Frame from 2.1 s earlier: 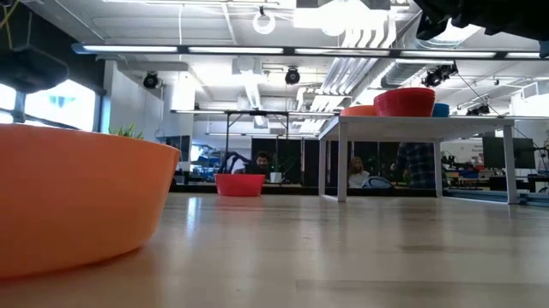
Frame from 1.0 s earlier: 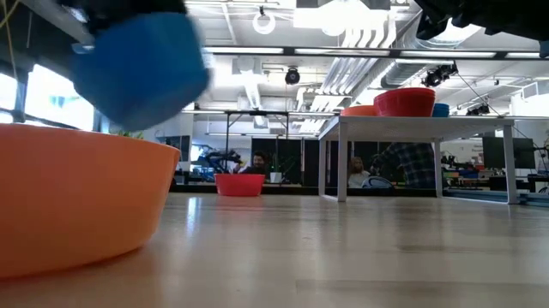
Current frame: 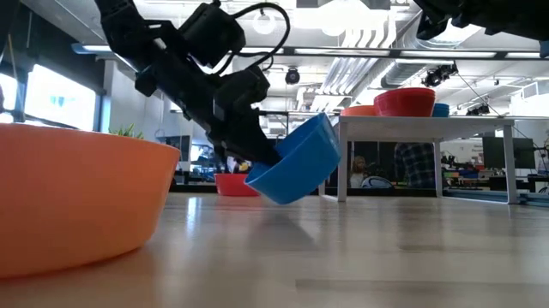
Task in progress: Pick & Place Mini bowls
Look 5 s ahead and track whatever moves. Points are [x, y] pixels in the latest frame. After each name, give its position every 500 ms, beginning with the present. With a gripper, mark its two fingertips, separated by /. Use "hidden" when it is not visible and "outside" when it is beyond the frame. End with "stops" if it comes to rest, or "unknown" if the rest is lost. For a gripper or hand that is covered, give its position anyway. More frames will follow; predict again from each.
blue mini bowl: [294, 161] [300, 172] [307, 183] [311, 190] [311, 190] [309, 190] [330, 157] [366, 101] [402, 46] [412, 68] [421, 89]
robot's left gripper: [278, 167]/[278, 167] [276, 170]/[279, 167] [277, 125]/[277, 125] [209, 101]/[209, 101] [192, 112]/[192, 111] stops
robot's right gripper: outside outside outside [352, 13]/[352, 14] [325, 110]/[322, 109] [314, 181]/[312, 175] [317, 173]/[316, 172] [356, 24]/[356, 24] [389, 37]/[389, 37] [412, 87]/[412, 87] [410, 100]/[411, 100]

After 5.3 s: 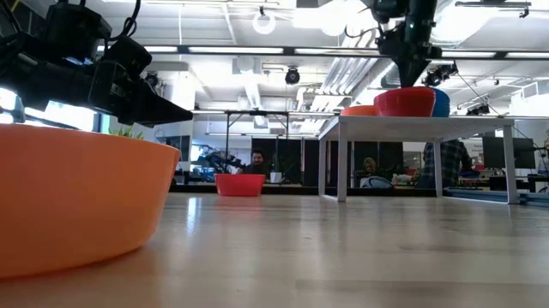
red mini bowl: [239, 185] [239, 185] [239, 185] [239, 185] [239, 185] [239, 185] [235, 183] [232, 163] [277, 150] [341, 164] [352, 187]
robot's left gripper: [192, 116]/[192, 115] [191, 117]/[191, 117] [191, 117]/[191, 117] [211, 127]/[211, 127] [216, 148]/[216, 148] [216, 170]/[223, 168] [216, 179]/[218, 179] [215, 157]/[215, 157] [265, 140]/[265, 140] [320, 164]/[320, 164] [324, 172]/[327, 170]
robot's right gripper: [404, 92]/[407, 92] [407, 90]/[407, 90] [402, 80]/[402, 80] [363, 24]/[363, 24] [346, 20]/[346, 20] [339, 39]/[339, 39] [343, 47]/[343, 47] [345, 45]/[345, 45] [398, 44]/[398, 44] [425, 44]/[425, 44] [423, 43]/[423, 43]

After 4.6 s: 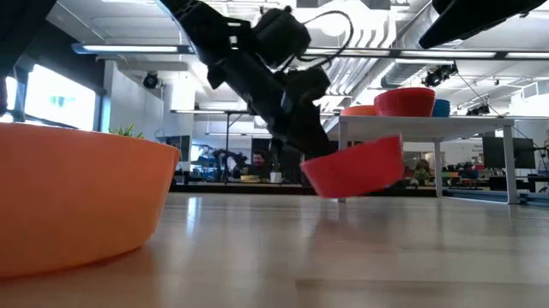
red mini bowl: [354, 168] [351, 192] [307, 174] [327, 159] [380, 177] [415, 189] [416, 194] [416, 194] [415, 190] [401, 150] [359, 42]
robot's left gripper: [332, 164]/[332, 164] [318, 177]/[320, 175] [291, 151]/[291, 151] [314, 146]/[314, 146] [356, 152]/[357, 152] [344, 148]/[347, 146] [262, 119]/[262, 119] [229, 130]/[229, 130] [229, 135]/[228, 134] stops
robot's right gripper: [425, 44]/[425, 44] [423, 43]/[423, 43] [413, 50]/[413, 50] [390, 54]/[390, 54] [391, 55]/[391, 55] [392, 55]/[392, 55] [395, 56]/[393, 59] [427, 126]/[419, 126] [432, 182]/[423, 176] [417, 144]/[416, 144] [359, 35]/[359, 35]

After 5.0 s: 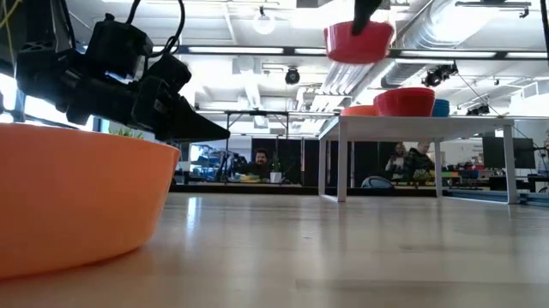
red mini bowl: [359, 42] [416, 68] [409, 86] [408, 93] [407, 100] stops
orange mini bowl: [62, 198] [62, 198] [62, 198] [62, 198] [62, 198] [62, 198] [62, 198] [62, 198] [62, 198] [152, 176] [304, 138]
robot's left gripper: [228, 136]/[228, 135] [228, 137]/[228, 137] [228, 137]/[228, 137] [228, 137]/[228, 137] [227, 139]/[227, 138] [222, 146]/[222, 146] [197, 180]/[196, 180] [150, 166]/[131, 162] [116, 153]/[82, 133] [109, 199]/[106, 198] [293, 147]/[293, 147]
robot's right gripper: [359, 35]/[359, 35] [406, 64]/[406, 64] [403, 83]/[403, 83] [400, 82]/[400, 82] [399, 81]/[400, 81] [349, 24]/[349, 24] [350, 5]/[350, 5] [364, 1]/[364, 1] stops

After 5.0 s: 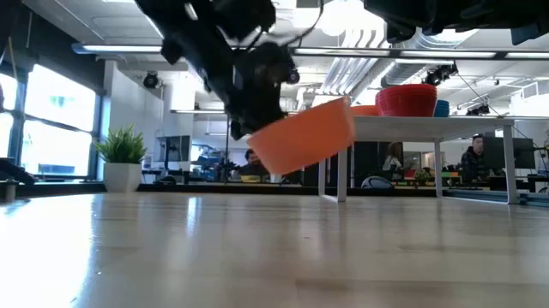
orange mini bowl: [304, 138] [319, 175] [314, 189] [304, 173] [288, 178] [308, 181] [318, 184] [322, 186] stops
robot's left gripper: [293, 147]/[293, 147] [304, 179]/[304, 179] [300, 184]/[302, 183] [287, 165]/[287, 165] [278, 159]/[278, 159] [286, 152]/[287, 150] [257, 138]/[257, 138] [206, 135]/[206, 135] [179, 121]/[178, 120] [160, 101]/[160, 101] [145, 91]/[145, 91]
robot's right gripper: [366, 1]/[365, 2] [364, 8]/[364, 8] [364, 13]/[364, 13] [356, 28]/[356, 28] [353, 26]/[353, 27] [353, 29]/[353, 29] [358, 41]/[358, 41] [354, 45]/[354, 45] [331, 64]/[331, 64] [330, 67]/[330, 68] [318, 61]/[319, 62]

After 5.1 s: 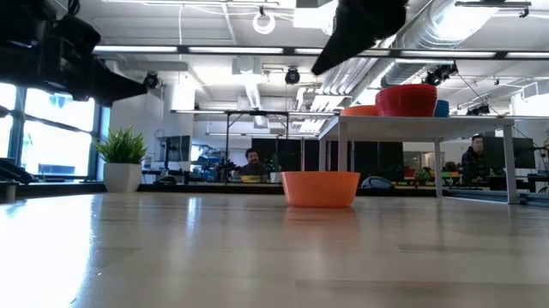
orange mini bowl: [320, 189] [320, 189] [320, 189] [319, 189] [319, 189] [311, 188] [311, 189] [311, 189] [296, 170] [295, 107] [319, 67]
robot's right gripper: [314, 71]/[314, 71] [307, 131]/[306, 126] [302, 173]/[307, 168] [302, 170]/[305, 166] [301, 178]/[306, 175] [298, 176]/[299, 176] [283, 126]/[284, 126] [317, 194]/[314, 186] [307, 187]/[307, 187] [288, 85]/[288, 85] [318, 68]/[318, 68]

